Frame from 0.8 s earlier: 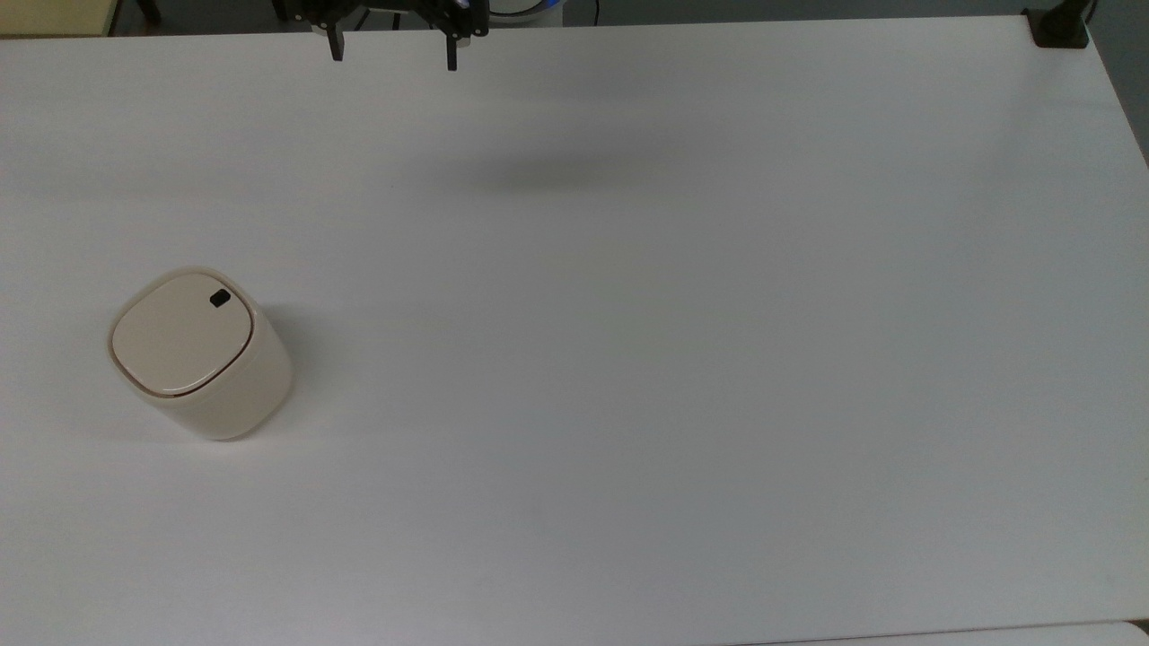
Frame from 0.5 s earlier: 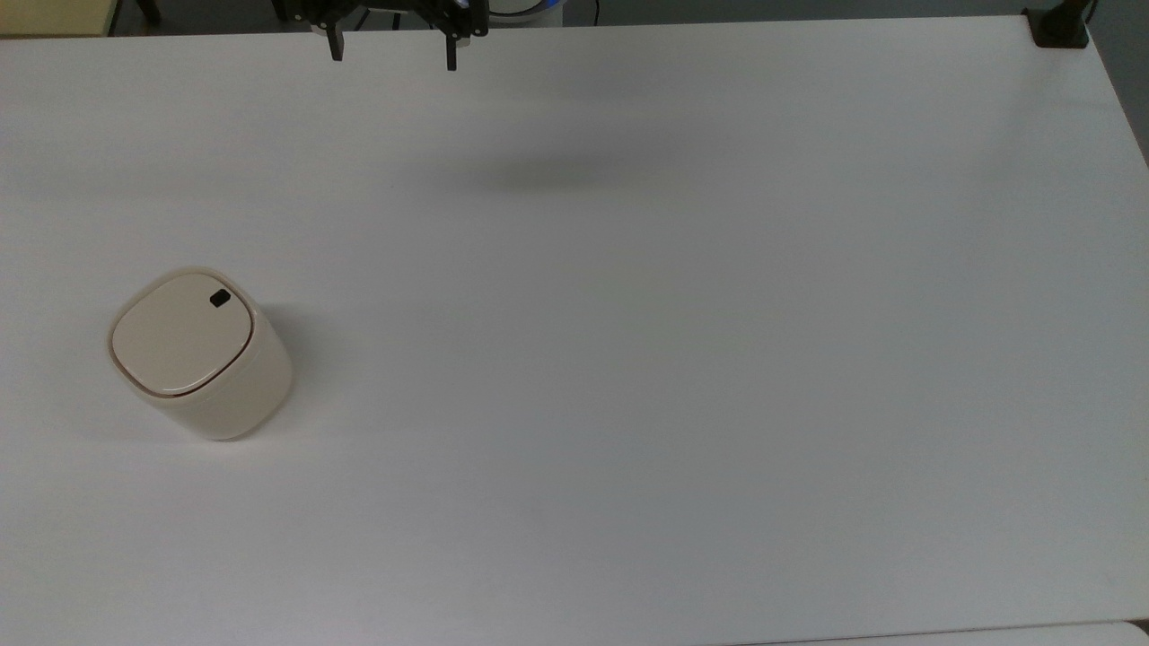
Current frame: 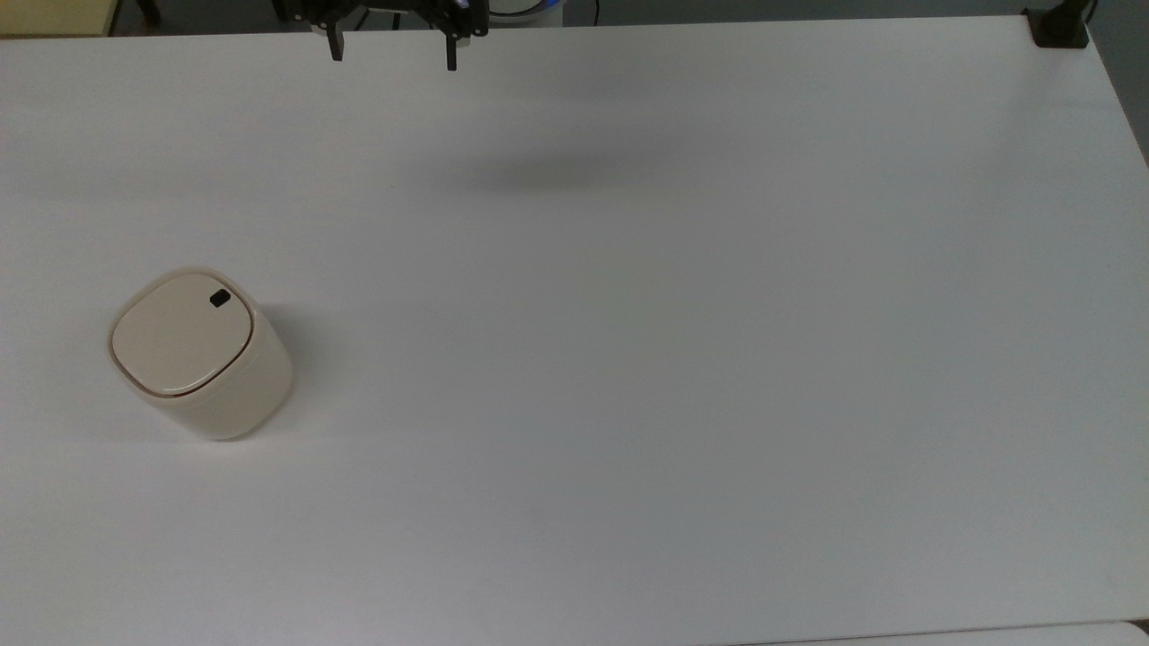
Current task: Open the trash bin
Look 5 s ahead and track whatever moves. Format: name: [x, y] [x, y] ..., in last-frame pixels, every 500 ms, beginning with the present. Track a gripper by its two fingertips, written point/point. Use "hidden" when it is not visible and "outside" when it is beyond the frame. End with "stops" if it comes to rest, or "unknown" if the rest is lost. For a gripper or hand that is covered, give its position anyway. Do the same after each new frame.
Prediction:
gripper: [344, 58]/[447, 66] [363, 66]/[436, 71] [401, 77]/[410, 77] [326, 144]/[335, 146] [236, 251]/[244, 255] [220, 304]/[229, 308] [221, 308]/[229, 312] [221, 309]/[229, 313] [211, 275]/[221, 279] [344, 178]/[358, 181] [419, 109]/[451, 112]

